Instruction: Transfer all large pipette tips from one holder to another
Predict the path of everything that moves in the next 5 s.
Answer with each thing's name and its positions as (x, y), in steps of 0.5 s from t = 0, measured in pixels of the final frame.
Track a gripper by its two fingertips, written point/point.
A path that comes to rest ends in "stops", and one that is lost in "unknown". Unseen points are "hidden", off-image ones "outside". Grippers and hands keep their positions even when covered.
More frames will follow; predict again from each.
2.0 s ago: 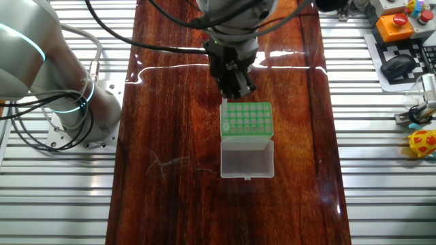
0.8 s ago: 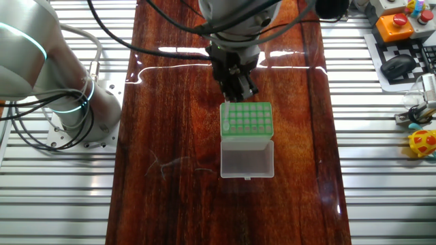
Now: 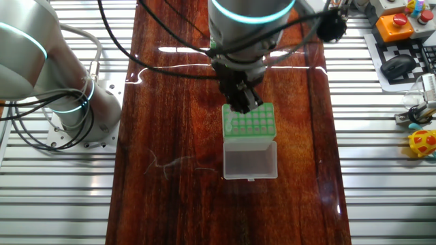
gripper: (232, 103)/(234, 107) (230, 99)/(238, 111) (241, 69)/(248, 83) (246, 60)/(248, 67) (250, 40)/(253, 46) (251, 39)/(251, 40) (256, 25)/(257, 31) (253, 21)/(254, 27) (249, 24)/(250, 30) stops

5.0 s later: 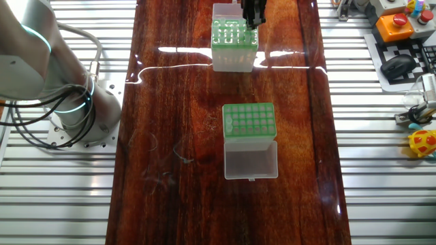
large clear pipette tip: (247, 39) (246, 28) (246, 18) (247, 12) (246, 14) (245, 28) (244, 44) (238, 73) (232, 92) (229, 101) (226, 103)
gripper: (249, 25)/(249, 27) (247, 11)/(247, 13) outside outside outside (246, 15)/(247, 19) (247, 25)/(249, 28) (241, 62)/(243, 65) (236, 74)/(237, 77) (231, 84)/(233, 87) (228, 85)/(230, 89)

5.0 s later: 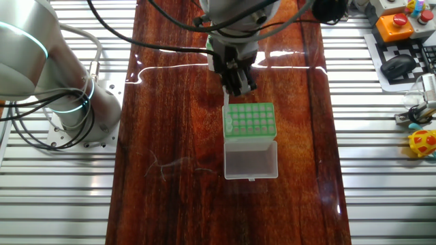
large clear pipette tip: (226, 103) (228, 102) (229, 102) (230, 102) (231, 106) (230, 115) (229, 121) stops
gripper: (228, 85)/(230, 89) (231, 85)/(233, 89) (232, 85)/(234, 88) (234, 84)/(236, 87) (235, 89)/(237, 93) (234, 94)/(236, 98) (233, 79)/(243, 97) (240, 33)/(251, 63) (241, 33)/(250, 53) (249, 27)/(251, 31) (249, 27)/(249, 27)

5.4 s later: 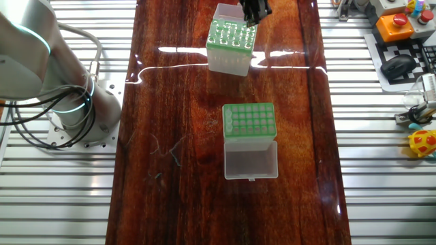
large clear pipette tip: (238, 39) (238, 39) (238, 39) (238, 39) (238, 39) (238, 38) (237, 36) (237, 18) (234, 10) (234, 10) (235, 32)
gripper: (247, 20)/(248, 24) (244, 18)/(246, 24) (243, 19)/(246, 25) (241, 20)/(243, 26) (237, 21)/(240, 27) (237, 24)/(238, 27) (237, 20)/(238, 23) (236, 2)/(238, 5) outside outside (234, 14)/(237, 17)

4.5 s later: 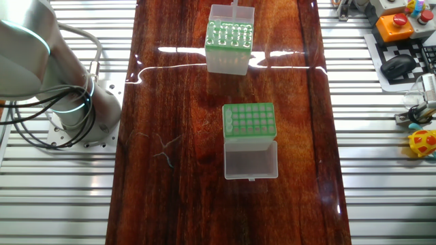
large clear pipette tip: (234, 10) (235, 32) (236, 38) (233, 55) (231, 73) (230, 83) (232, 92) (232, 94) (230, 94) (232, 101) (233, 108)
gripper: outside (234, 14)/(237, 17) (234, 29)/(236, 32) (231, 59)/(233, 62) (228, 63)/(231, 67) (229, 71)/(232, 75) (233, 78)/(235, 81) (232, 78)/(234, 81) (229, 78)/(232, 82) (232, 85)/(235, 88) (234, 92)/(237, 96)

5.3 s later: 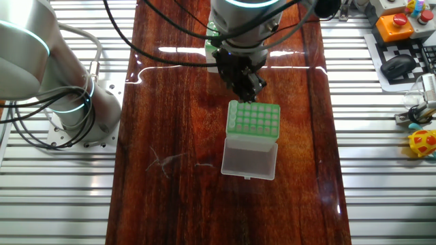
gripper: (232, 88)/(240, 97) (230, 75)/(244, 95) (234, 77)/(241, 93) (237, 67)/(237, 70) (239, 54)/(239, 54) (242, 43)/(243, 46) (241, 35)/(242, 48) (246, 32)/(247, 45) (244, 36)/(245, 43) (243, 39)/(244, 46) (241, 40)/(242, 47)

